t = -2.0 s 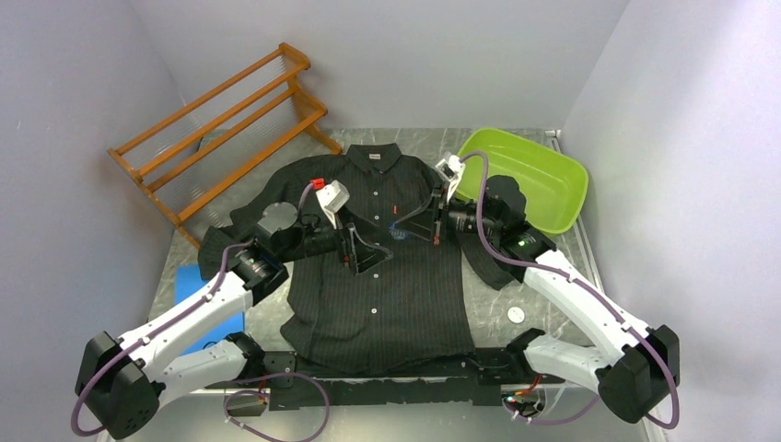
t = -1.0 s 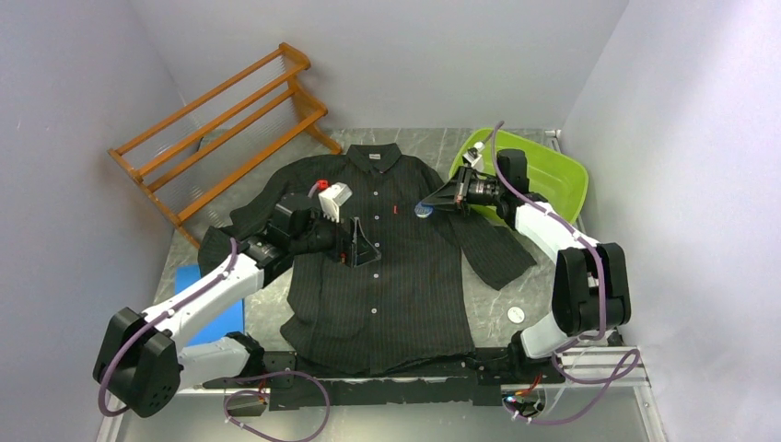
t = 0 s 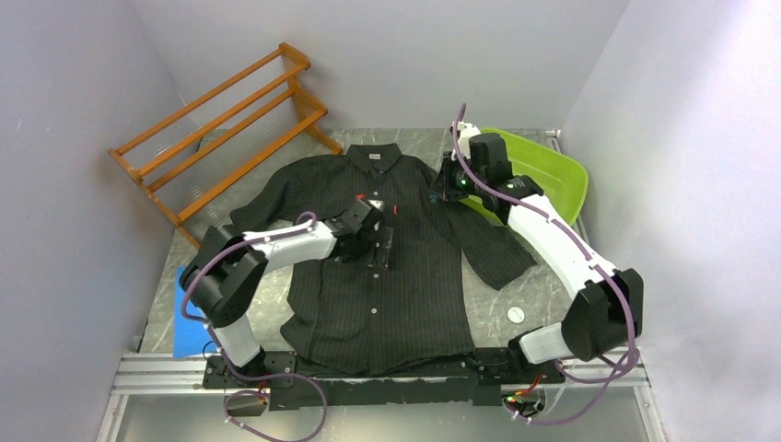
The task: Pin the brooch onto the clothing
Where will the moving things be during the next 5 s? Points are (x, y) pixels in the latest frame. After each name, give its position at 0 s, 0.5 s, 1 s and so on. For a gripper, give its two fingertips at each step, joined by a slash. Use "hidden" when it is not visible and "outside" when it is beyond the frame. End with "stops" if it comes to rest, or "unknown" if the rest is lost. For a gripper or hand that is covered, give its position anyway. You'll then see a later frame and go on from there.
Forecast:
round blue brooch: (434, 197) (434, 199) (424, 201) (405, 192) (381, 203) (369, 216) (379, 217) (391, 216) (401, 212) (407, 208) (408, 204)
robot's left gripper: (354, 261)/(384, 266) (353, 269)/(378, 272) (338, 289)/(362, 290) (323, 298)/(355, 303) (333, 267)/(364, 267) (325, 274)/(355, 271) (326, 273)/(355, 271) (326, 273)/(355, 270) (325, 271)/(355, 269) (323, 269)/(353, 267) (330, 249)/(358, 251)
robot's right gripper: (434, 187)/(435, 187) (434, 190)/(434, 190) (422, 191)/(422, 191) (406, 183)/(406, 183) (373, 201)/(373, 201) (366, 212)/(366, 212) (379, 213)/(379, 213) (389, 213)/(389, 213) (400, 208)/(401, 208) (406, 203)/(406, 203) (408, 200)/(409, 200)

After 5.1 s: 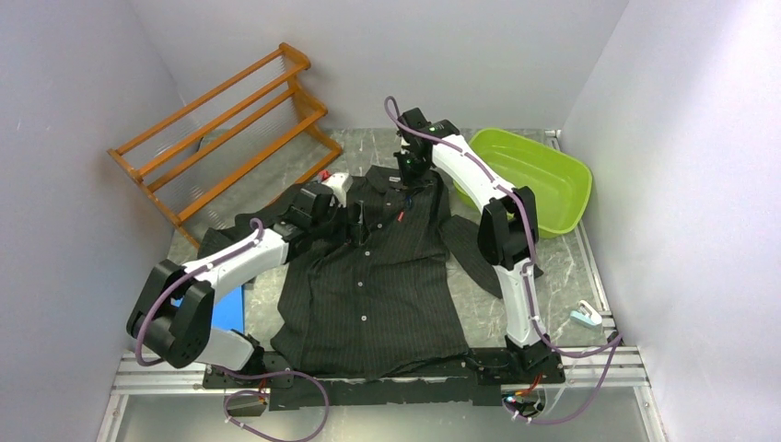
round blue brooch: (409, 203) (411, 199) (410, 200) hidden hidden hidden (407, 194) (408, 188) stops
robot's left gripper: (343, 230)/(369, 235) (375, 208)/(388, 217) (396, 205)/(407, 216) (403, 198)/(413, 208) (407, 198)/(407, 198) (406, 200)/(406, 200) (403, 201)/(403, 201) (405, 190)/(405, 190) stops
robot's right gripper: (408, 197)/(408, 197) (411, 193)/(412, 193) (410, 193)/(411, 193) (410, 195)/(411, 195) (409, 192)/(410, 192) (409, 192)/(415, 193) (421, 170)/(433, 173) (428, 182)/(447, 182) (418, 196)/(426, 194) (409, 196)/(413, 194) (409, 198)/(410, 198)

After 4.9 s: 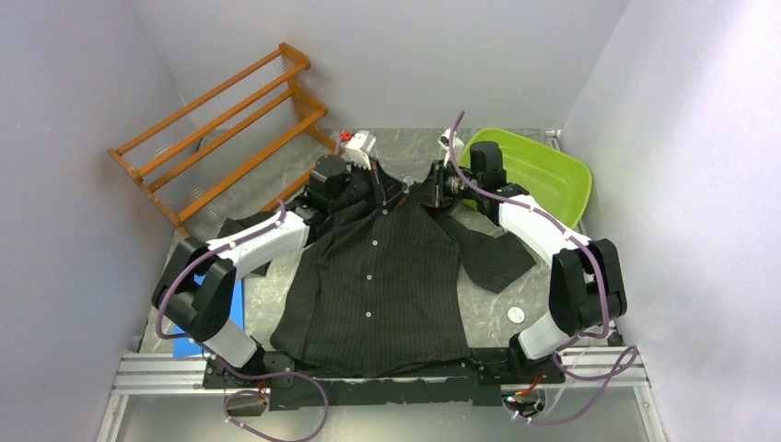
robot's right gripper: (409, 198)/(410, 197) (408, 204)/(416, 202) (420, 187)/(434, 175) (417, 179)/(421, 174) (415, 183)/(416, 180) stops

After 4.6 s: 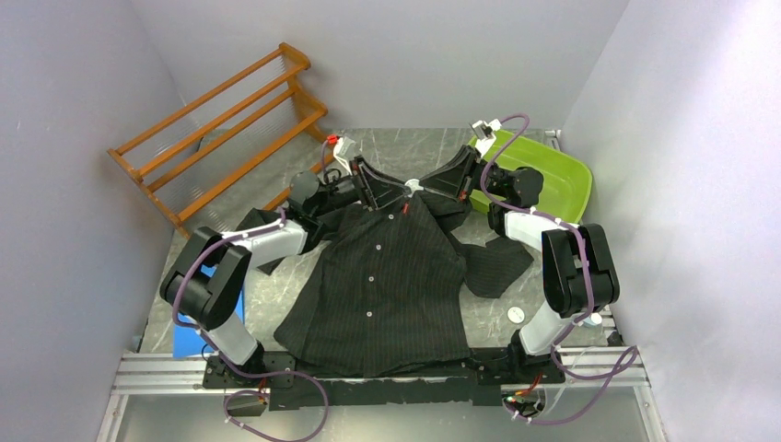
round blue brooch: (412, 184) (413, 185) (414, 187) (415, 190) (416, 196) (418, 200) (419, 199) (418, 198) (417, 196) (415, 193) (414, 190)
robot's left gripper: (408, 186)/(410, 189) (411, 190)/(413, 193) (414, 193)/(414, 193) (414, 198)/(414, 198) (414, 202)/(414, 202) (415, 207)/(415, 207) (416, 205)/(416, 205) (416, 205)/(416, 205) (416, 203)/(416, 203) (415, 200)/(415, 200) (413, 196)/(413, 196)
robot's right gripper: (419, 180)/(419, 180) (419, 180)/(419, 180) (421, 183)/(420, 176) (439, 177)/(463, 160) (435, 215)/(456, 194) (426, 209)/(434, 187) (419, 209)/(422, 195) (418, 204)/(419, 200) (416, 202)/(418, 198) (416, 198)/(417, 196) (415, 193)/(416, 192)

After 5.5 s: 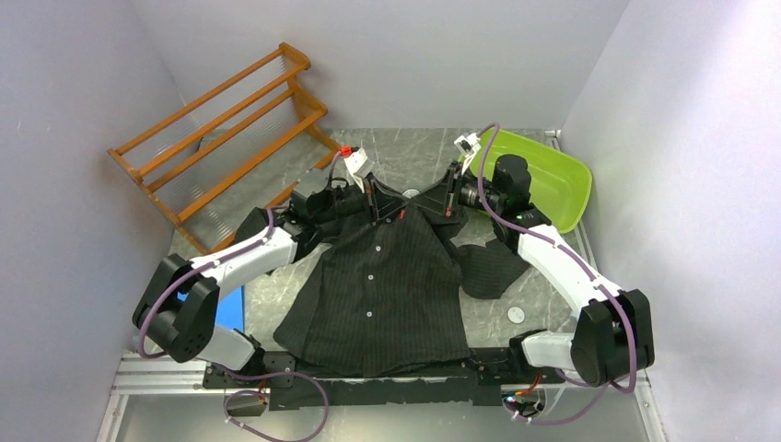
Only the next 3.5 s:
round blue brooch: (410, 194) (410, 195) (410, 194) (412, 200) (420, 214) (432, 232) (441, 234) (441, 234)
robot's left gripper: (410, 201)/(410, 201) (409, 202)/(409, 202) (409, 201)/(409, 201) (413, 207)/(413, 207) (410, 215)/(410, 215) (380, 188)/(400, 219) (334, 192)/(365, 198) (338, 219)/(362, 217)
robot's right gripper: (412, 197)/(414, 196) (411, 199)/(413, 197) (412, 197)/(413, 196) (416, 192)/(425, 180) (419, 189)/(433, 176) (430, 185)/(451, 182) (446, 206)/(470, 214) (447, 231)/(469, 241)

